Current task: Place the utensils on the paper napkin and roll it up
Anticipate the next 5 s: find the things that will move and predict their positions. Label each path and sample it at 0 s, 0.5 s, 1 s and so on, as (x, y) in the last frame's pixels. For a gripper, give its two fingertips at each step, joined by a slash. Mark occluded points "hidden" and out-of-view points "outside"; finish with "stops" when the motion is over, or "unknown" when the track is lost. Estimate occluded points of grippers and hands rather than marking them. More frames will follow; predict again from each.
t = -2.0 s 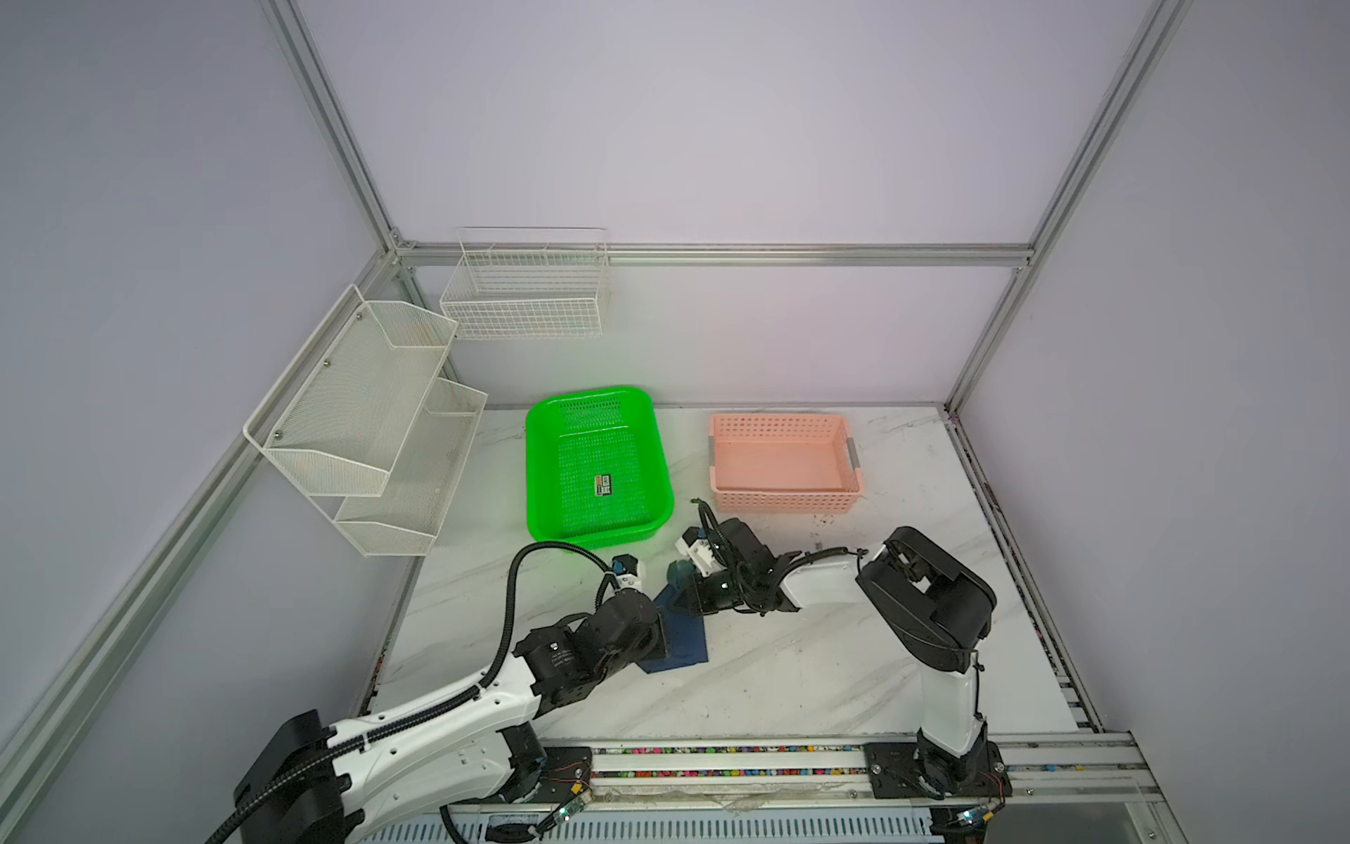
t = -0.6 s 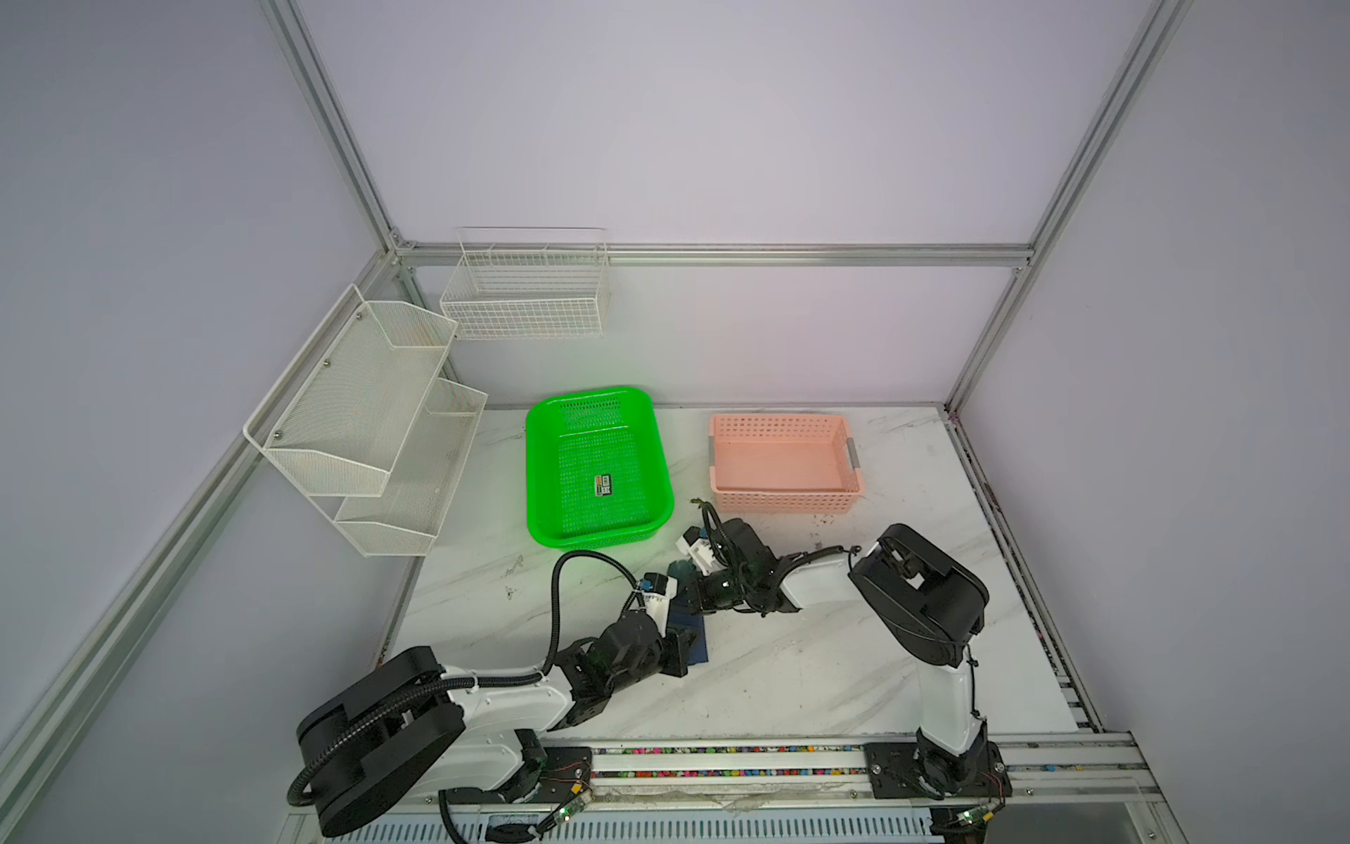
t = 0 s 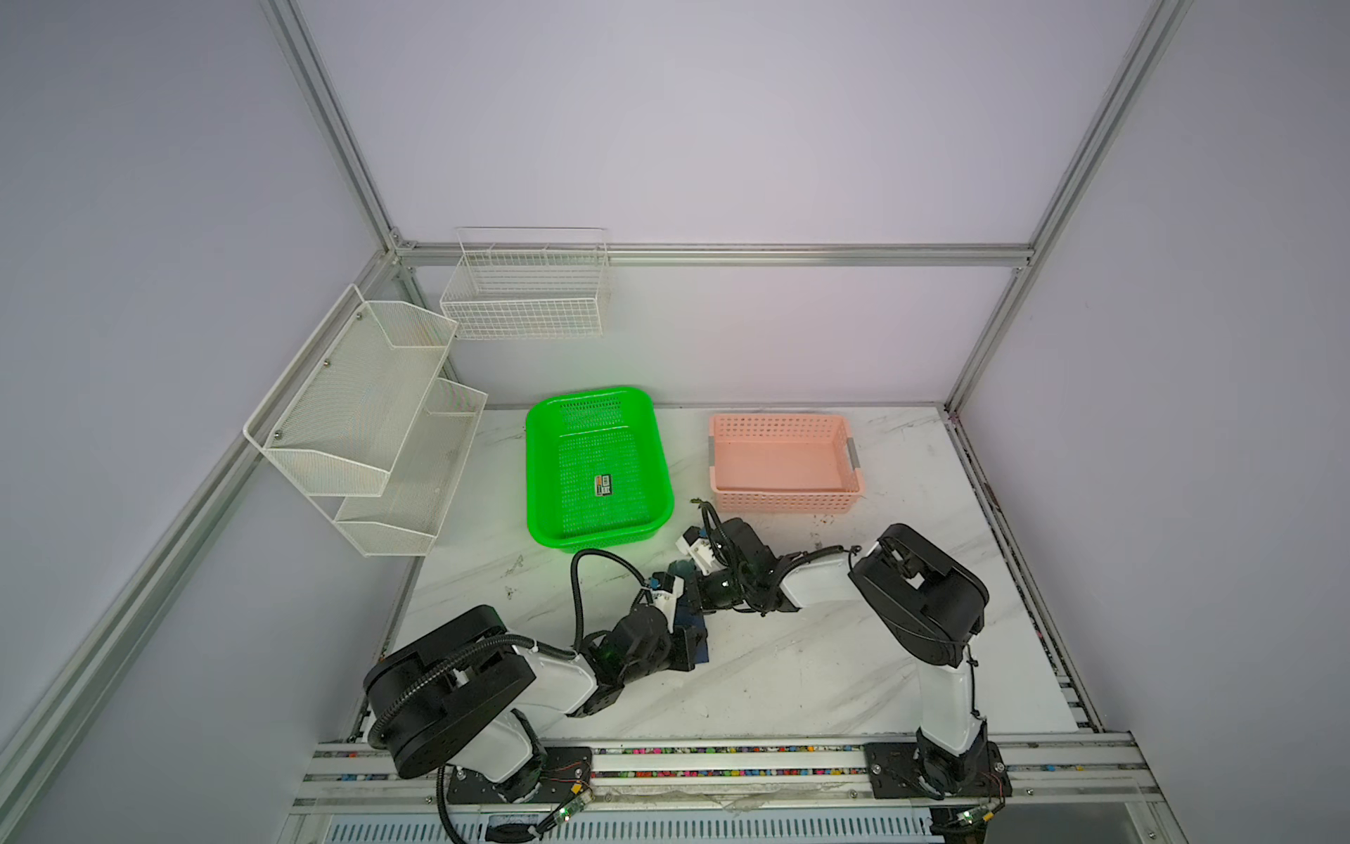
robot's left gripper: (703, 635)/(704, 635) (690, 644)/(690, 644) (674, 654)/(675, 654) (644, 624)/(644, 624) (640, 634)/(640, 634) (641, 629)/(642, 629) (643, 627)/(644, 627) (644, 630)/(645, 630) (639, 639)/(640, 639) (601, 632)/(623, 619) (607, 628)/(624, 618)

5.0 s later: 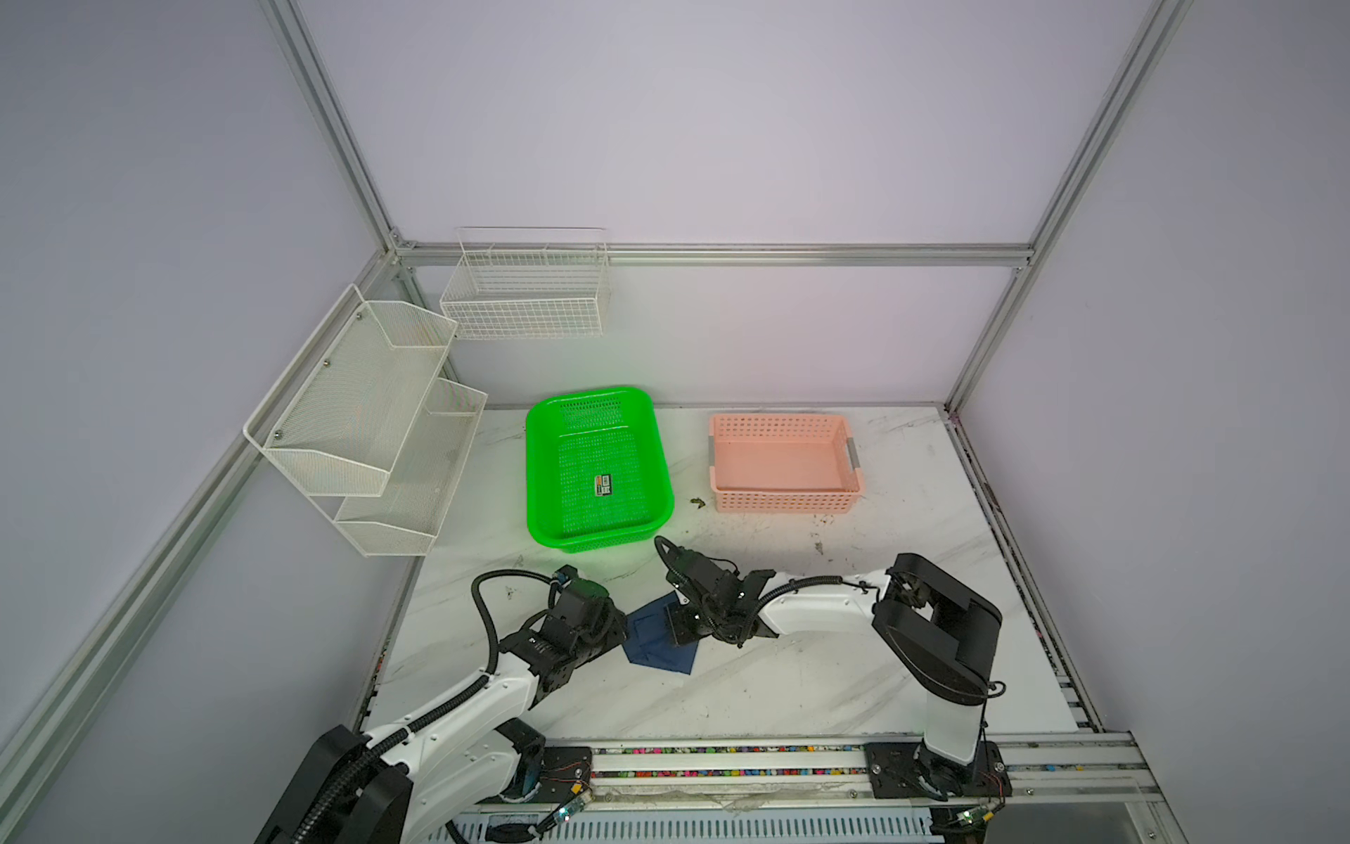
robot's left gripper: (607, 628)/(624, 618) (624, 624)/(628, 622) (631, 611)/(632, 610) (653, 605)/(654, 604) (667, 625)/(667, 624) (665, 642)/(665, 641) stops
robot's right gripper: (667, 628)/(669, 627) (668, 628)/(669, 628) (668, 628)/(669, 628) (667, 628)/(669, 628) (667, 628)/(669, 628) (667, 628)/(669, 627) (663, 622)/(684, 616) (693, 595)/(719, 593) (695, 609)/(720, 606) stops

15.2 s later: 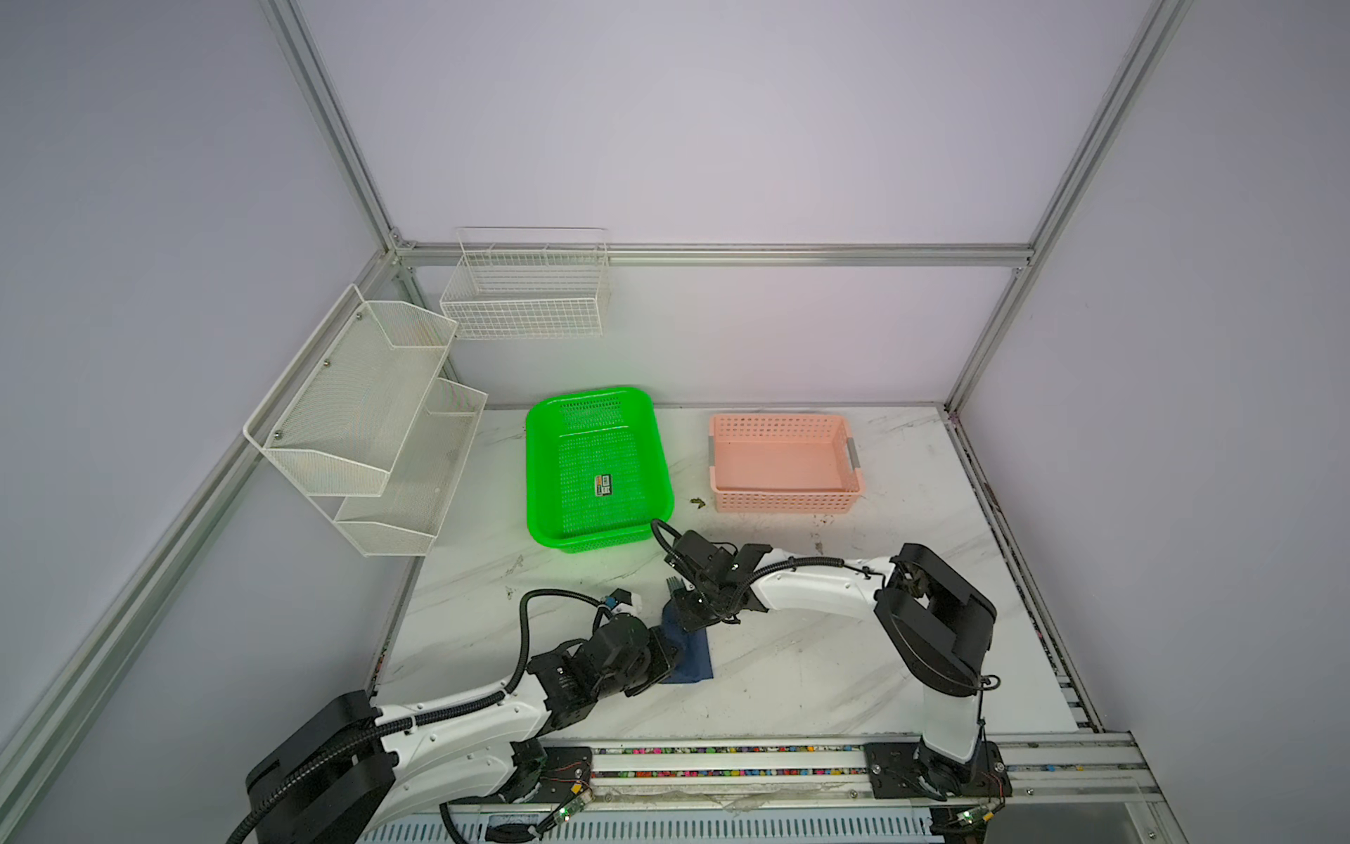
robot's right gripper: (686, 614)/(687, 614) (680, 617)/(689, 614) (679, 616)/(701, 610) (686, 639)/(707, 633) (688, 652)/(704, 648) (685, 652)/(708, 645) (683, 656)/(705, 651) (679, 663)/(700, 658) (673, 666)/(694, 661) (678, 651)/(699, 645) (679, 607)/(684, 606)

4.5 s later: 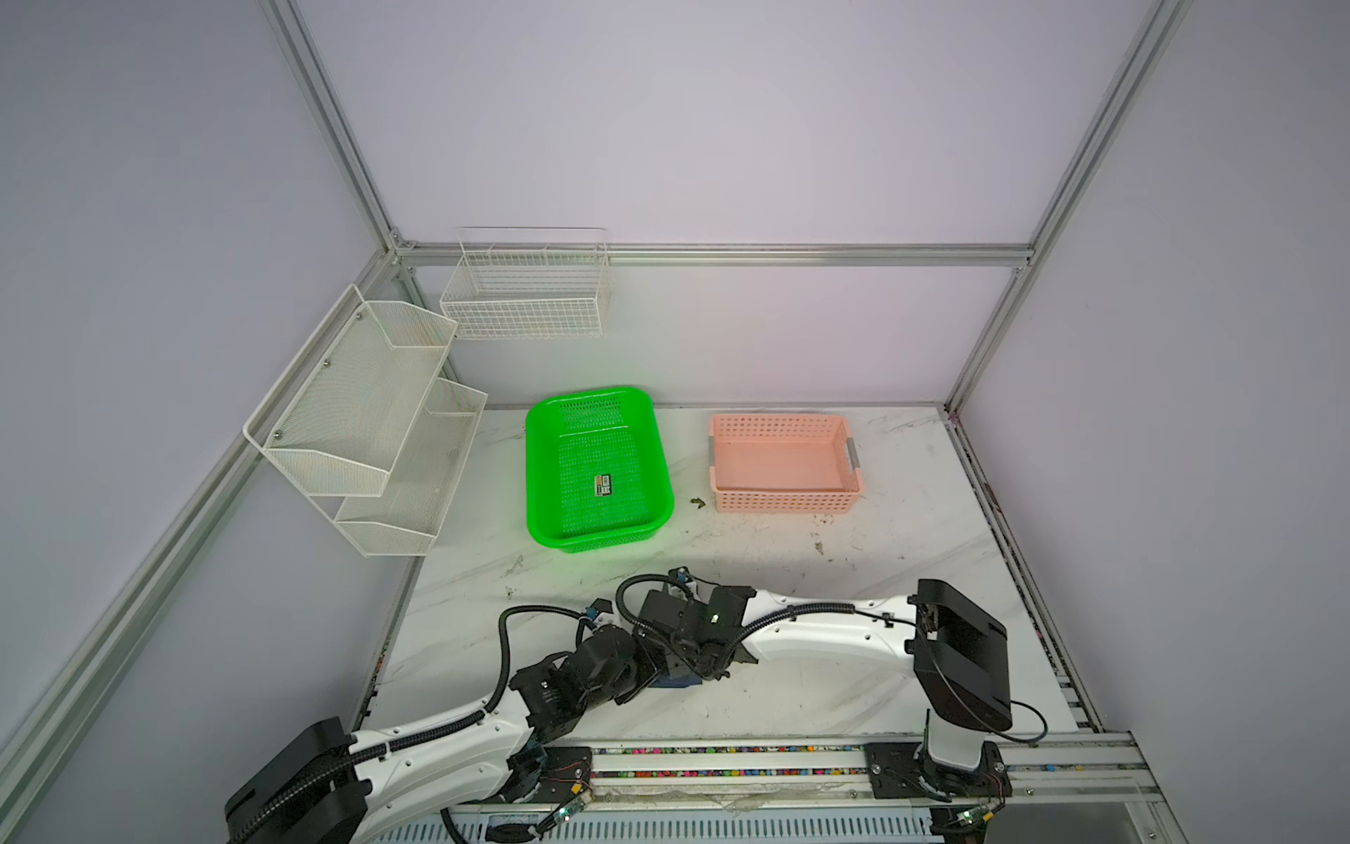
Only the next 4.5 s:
robot's right gripper: (678, 651)/(699, 645) (679, 607)/(684, 606) (675, 623)/(677, 623) (675, 616)/(676, 615) (674, 611)/(676, 611) (664, 591)/(678, 590) (691, 574)/(695, 574) (696, 595)/(698, 594) stops

